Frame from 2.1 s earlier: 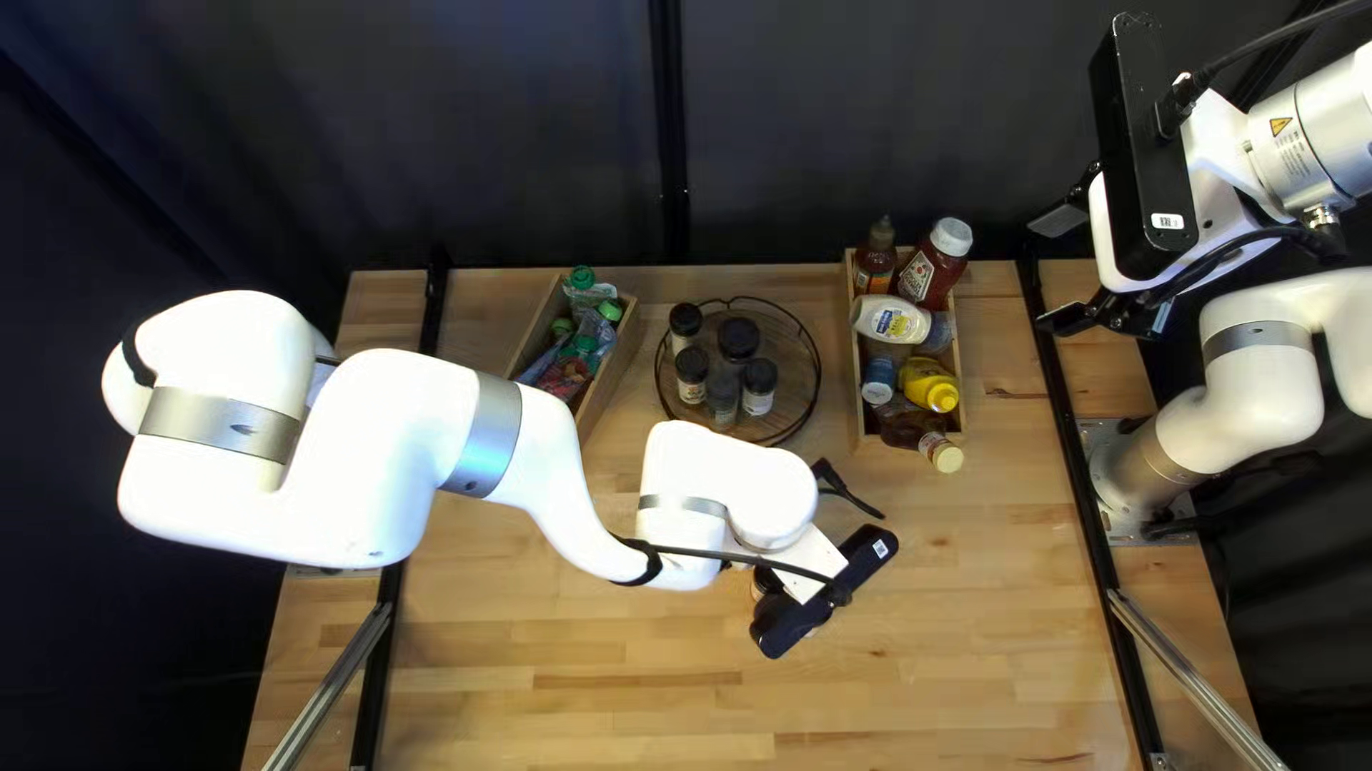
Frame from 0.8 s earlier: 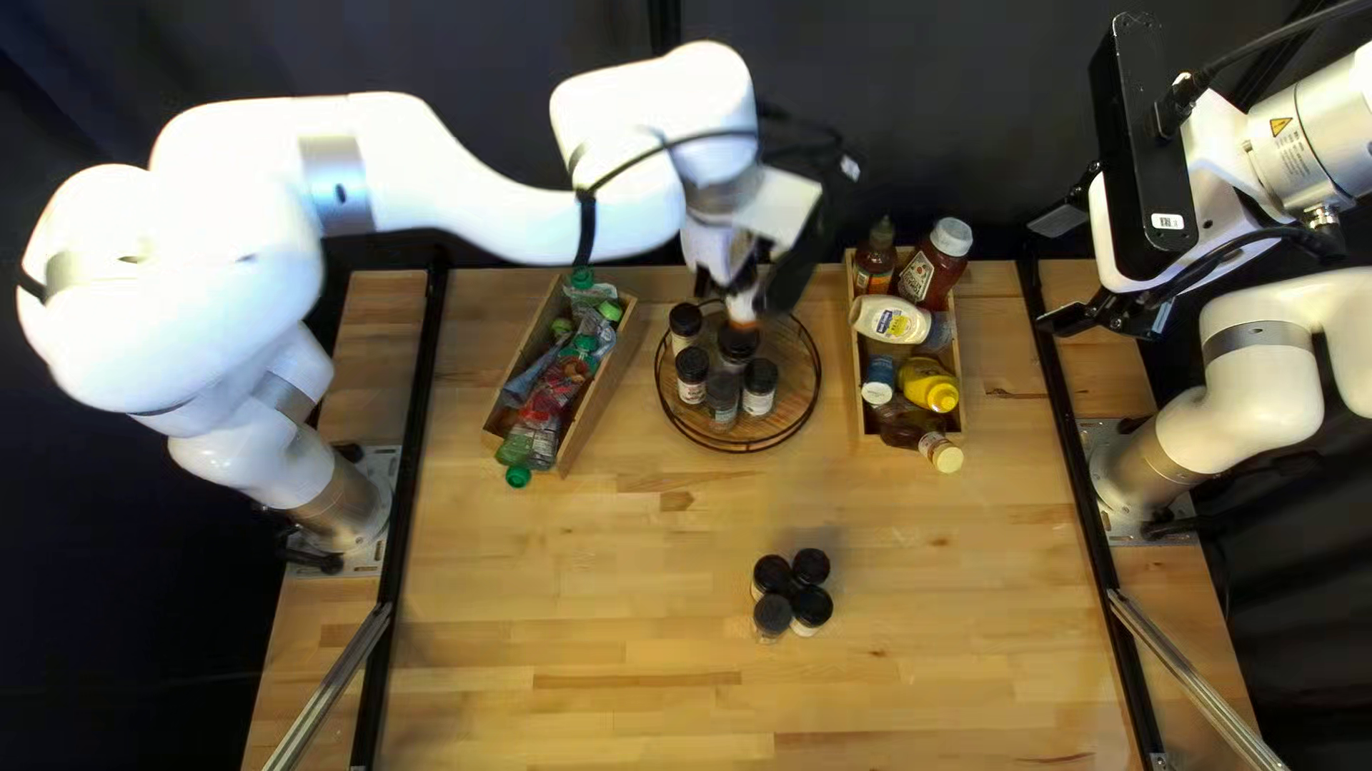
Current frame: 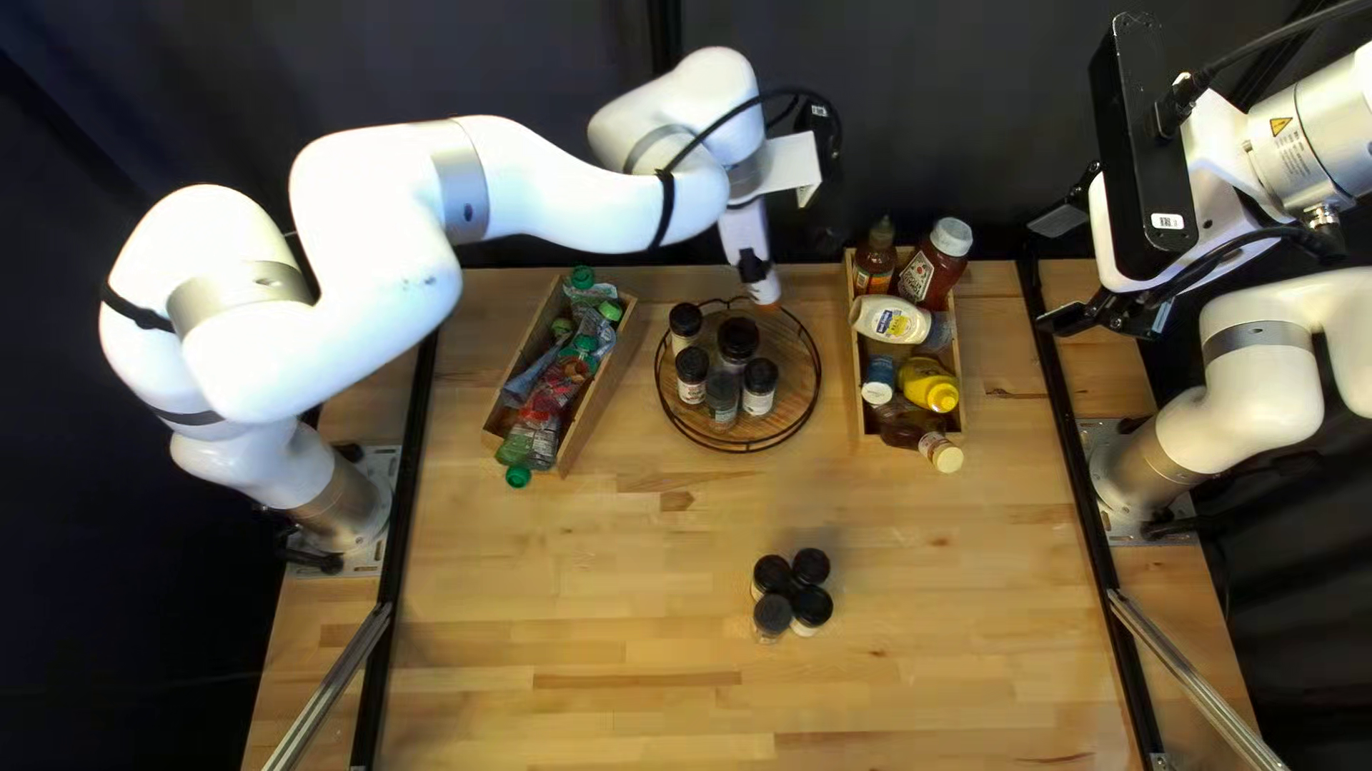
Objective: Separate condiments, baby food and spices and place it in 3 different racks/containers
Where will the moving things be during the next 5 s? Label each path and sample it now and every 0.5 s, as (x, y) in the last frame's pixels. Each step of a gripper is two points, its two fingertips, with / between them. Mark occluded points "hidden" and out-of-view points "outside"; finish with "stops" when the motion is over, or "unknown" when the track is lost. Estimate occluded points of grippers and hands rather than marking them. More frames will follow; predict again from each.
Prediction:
black-capped red spice jar: (759, 276) (784, 305) (785, 326) (788, 340) (790, 351) hidden hidden hidden (793, 351) stops
robot's left gripper: (750, 256)/(750, 256) (772, 285)/(772, 285) (776, 307)/(776, 307) (774, 316)/(779, 325) (768, 301)/(795, 354) (784, 317)/(804, 380) (777, 417)/(780, 494) (735, 526)/(724, 608) (702, 600)/(725, 680) (735, 598)/(781, 663) (745, 580)/(792, 642)

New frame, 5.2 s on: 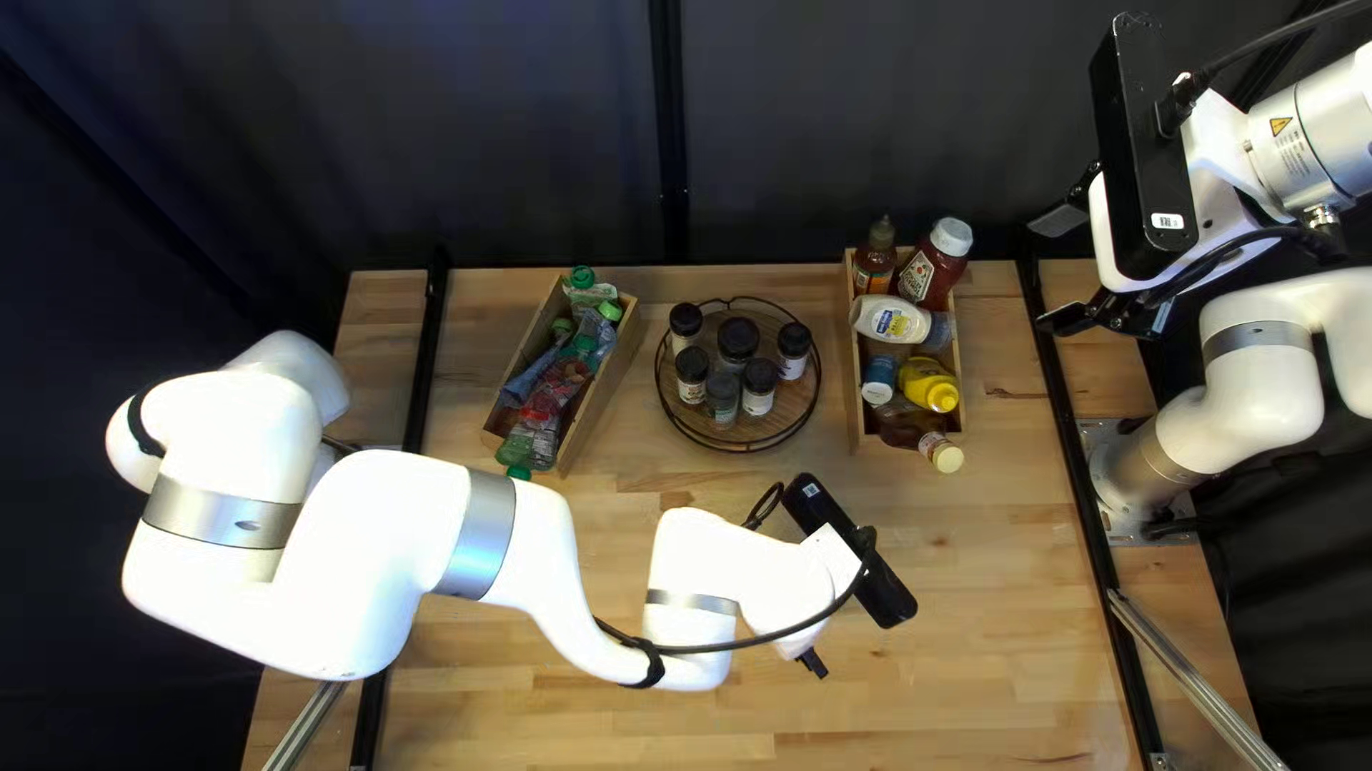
robot's left gripper: (746, 575)/(794, 638) (754, 583)/(789, 630) (763, 612)/(763, 612) (713, 512)/(713, 512) (781, 385)/(781, 385) (794, 362)/(794, 362) (792, 365)/(792, 365) (789, 365)/(789, 365) (789, 374)/(791, 376) (785, 373)/(791, 381) (773, 349)/(810, 407)

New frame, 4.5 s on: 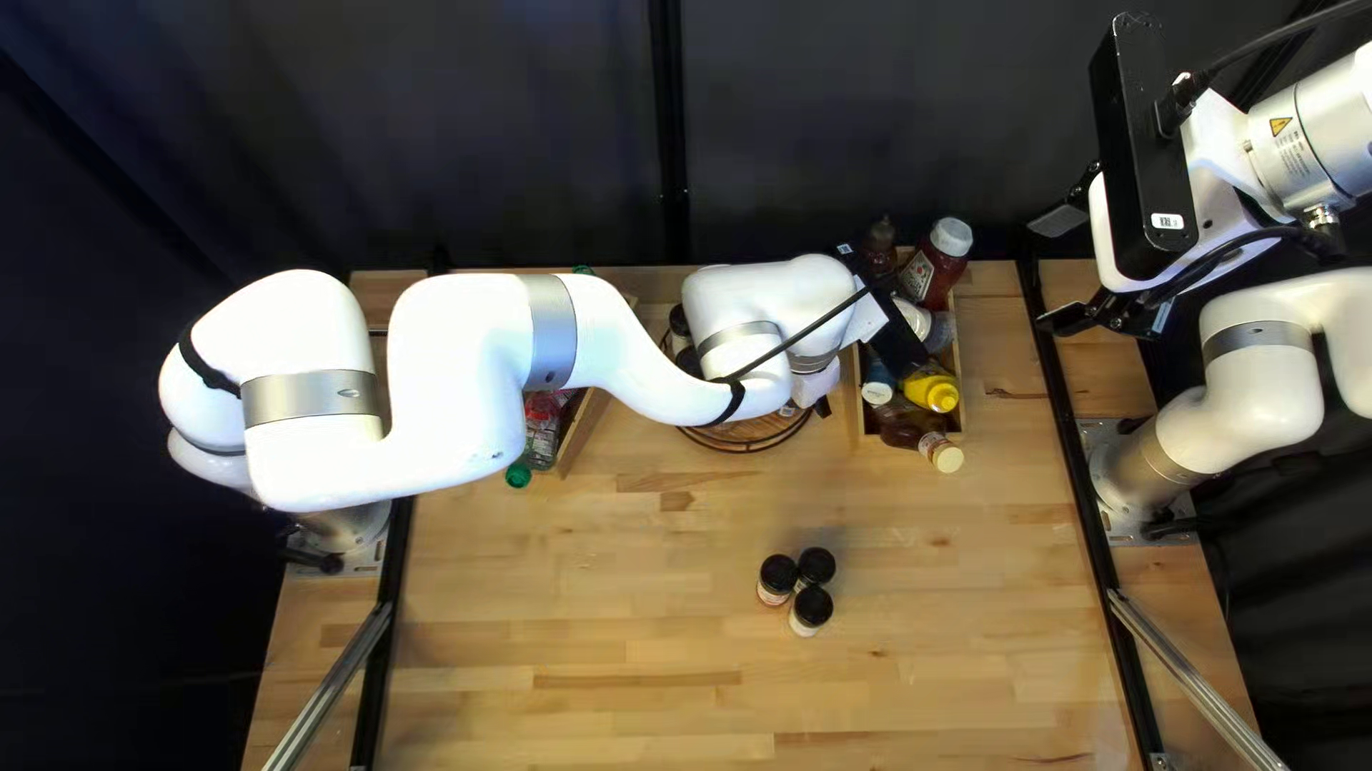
black-capped orange spice jar: (776, 580) (776, 580) (776, 580) (776, 580) hidden hidden hidden (764, 346) (765, 282) (764, 288) (763, 302)
robot's left gripper: (786, 374)/(790, 380) (773, 349)/(810, 406) (764, 399)/(782, 468) (741, 521)/(735, 600) (764, 541)/(765, 617) (775, 577)/(775, 577) (763, 490)/(763, 490) (755, 293)/(755, 296) (759, 246)/(760, 248) (757, 264)/(757, 264) (755, 279)/(755, 279)

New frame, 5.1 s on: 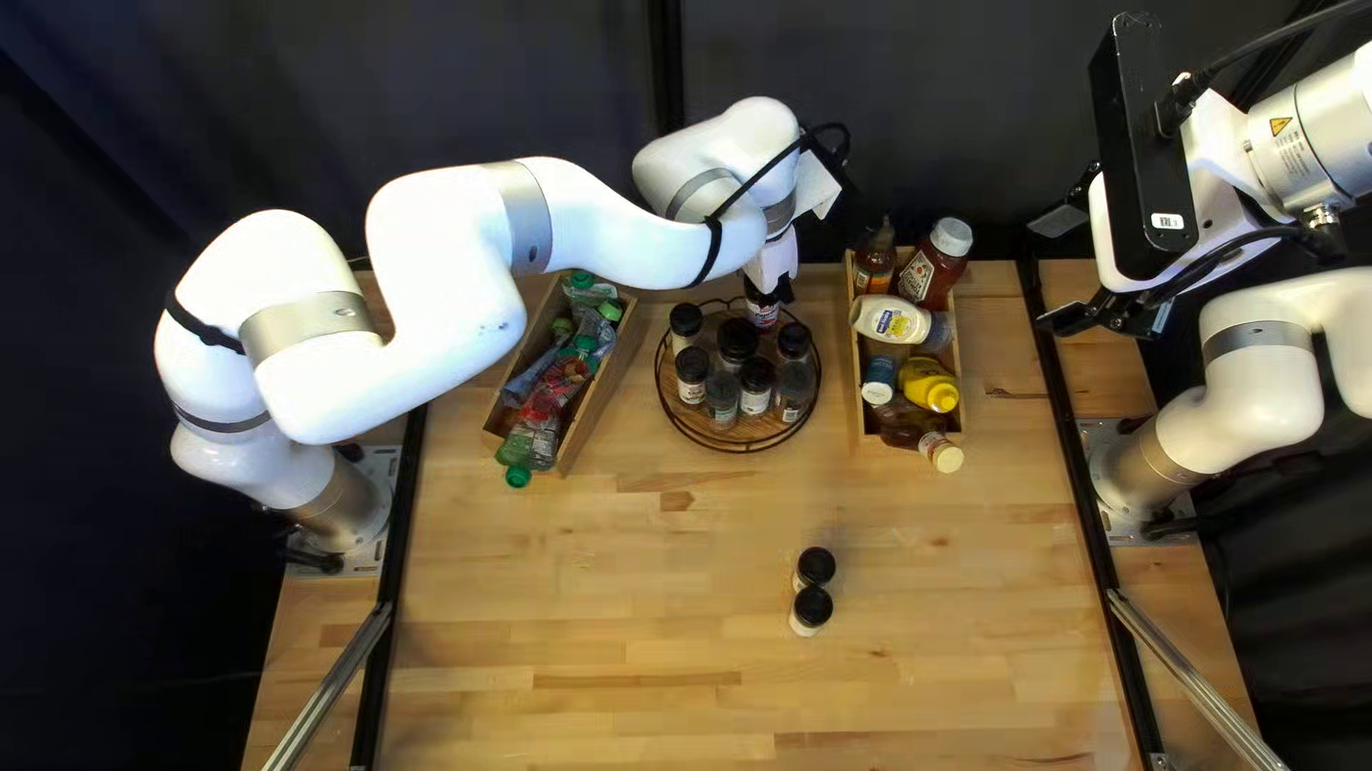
black-capped dark spice jar: (812, 572) (812, 572) (812, 572) (812, 572) hidden hidden (812, 572) hidden hidden (789, 508) (772, 455)
robot's left gripper: (755, 281)/(755, 281) (755, 290)/(756, 291) (738, 271)/(772, 317) (744, 276)/(777, 332) (731, 399)/(722, 474) (772, 496)/(730, 563) (813, 510)/(763, 564) (836, 537)/(782, 586) (812, 560)/(812, 560) (789, 490)/(789, 490) (768, 412)/(768, 412)

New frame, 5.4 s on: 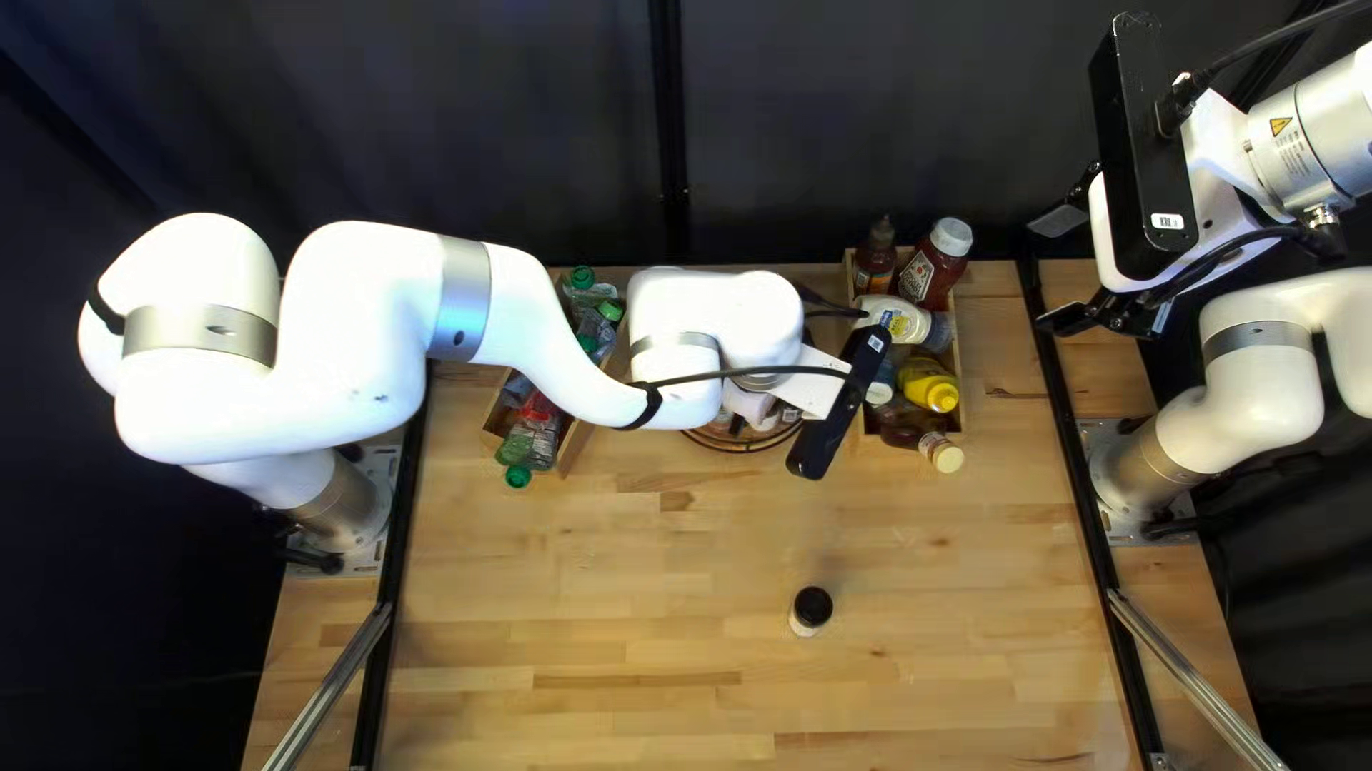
robot's left gripper: (759, 393)/(759, 393) (756, 395)/(756, 395) (752, 397)/(752, 397) (768, 368)/(740, 430) (773, 424)/(737, 487) (788, 540)/(743, 600) (821, 584)/(792, 623) (804, 598)/(804, 598) (727, 489)/(727, 489) (682, 405)/(682, 405) (701, 392)/(701, 392)

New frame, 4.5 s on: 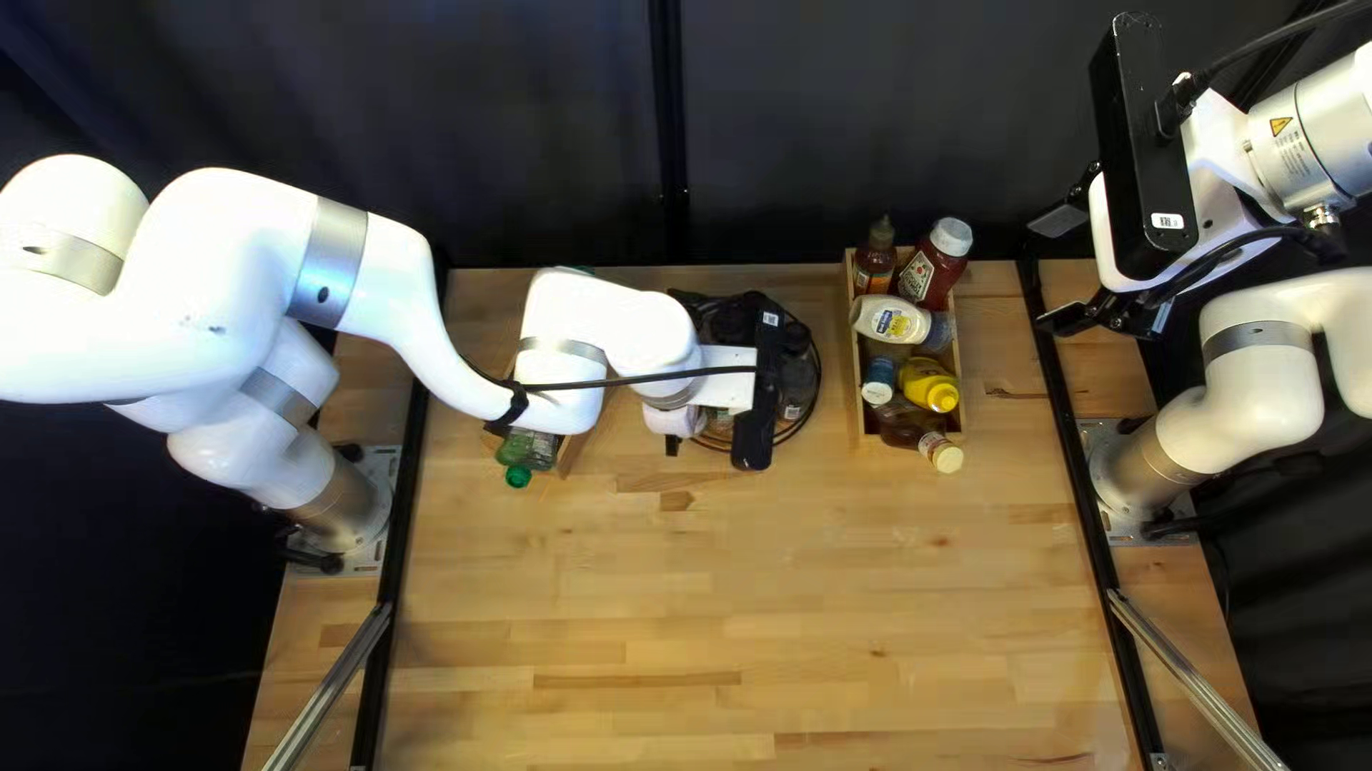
robot's left gripper: (682, 404)/(682, 404) (701, 392)/(701, 392) (701, 388)/(701, 388) (704, 393)/(704, 393) (711, 396)/(711, 396) (710, 370)/(709, 425) (713, 365)/(711, 432) (662, 325)/(667, 401) (537, 265)/(547, 353) (455, 190)/(453, 288) (454, 190)/(452, 288)

